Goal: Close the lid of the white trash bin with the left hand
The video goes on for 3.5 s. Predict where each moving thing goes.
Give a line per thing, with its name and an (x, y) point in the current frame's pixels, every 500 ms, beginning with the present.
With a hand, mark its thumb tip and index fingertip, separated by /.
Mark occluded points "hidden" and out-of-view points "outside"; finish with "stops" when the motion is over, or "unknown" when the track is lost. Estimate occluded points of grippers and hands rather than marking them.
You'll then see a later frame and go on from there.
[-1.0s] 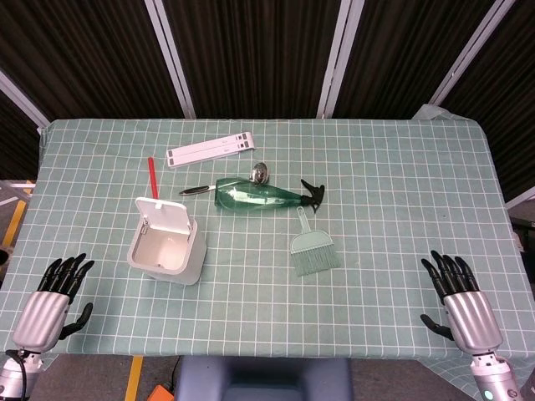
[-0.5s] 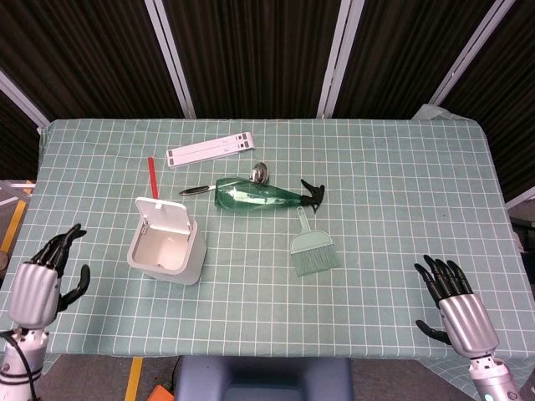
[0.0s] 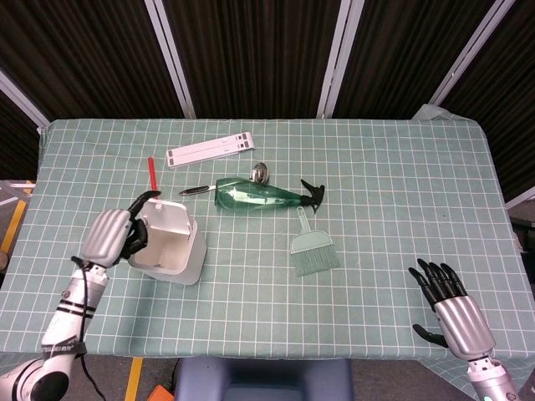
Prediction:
left robot hand: (139, 221)/(160, 193) (155, 215)/(176, 199) (161, 213)/(181, 202) (155, 224)/(175, 217) (150, 245)/(168, 238) (146, 258)/(164, 250) (144, 263)/(164, 249) (128, 277)/(158, 248)
right robot hand: (413, 326)/(410, 269) (411, 333)/(404, 275) (410, 335)/(401, 277) (410, 335)/(401, 276) (410, 336)/(401, 277) (409, 337)/(400, 278) stops

